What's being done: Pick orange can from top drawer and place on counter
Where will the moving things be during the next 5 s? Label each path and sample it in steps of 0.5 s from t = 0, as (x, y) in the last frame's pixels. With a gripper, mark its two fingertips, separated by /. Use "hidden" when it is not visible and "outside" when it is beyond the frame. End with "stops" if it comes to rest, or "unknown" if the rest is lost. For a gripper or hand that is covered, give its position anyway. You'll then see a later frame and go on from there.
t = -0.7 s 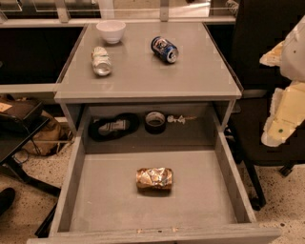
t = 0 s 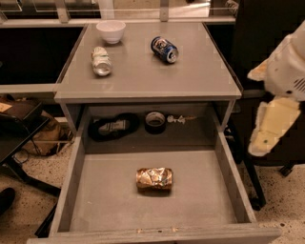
dented orange can: (154, 179) (154, 179) (154, 179) (154, 179) (154, 179) (154, 179) (154, 179) (154, 179) (154, 179) (155, 159) (158, 130)
robot gripper: (255, 152)/(249, 76) (220, 172)/(218, 111) (208, 178)/(208, 122) (188, 191)/(190, 137) (176, 197)/(179, 144) (167, 199)/(171, 149) (159, 202)/(164, 153) (154, 198)/(159, 162) (152, 193)/(157, 169) (156, 172)/(158, 148) (158, 144)/(160, 118)

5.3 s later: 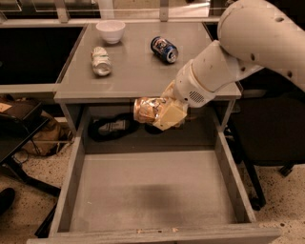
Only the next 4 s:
dented orange can: (159, 111) (155, 105) (143, 87) (135, 68) (145, 65) (151, 69) (153, 71) (154, 70) (155, 68)
robot gripper: (159, 127)/(161, 100) (155, 121)/(158, 94) (145, 102)/(148, 75) (136, 81)/(138, 59) (144, 76)/(147, 56) (150, 81)/(154, 61) (152, 82)/(156, 63) (151, 84)/(156, 60) (149, 90)/(157, 52)

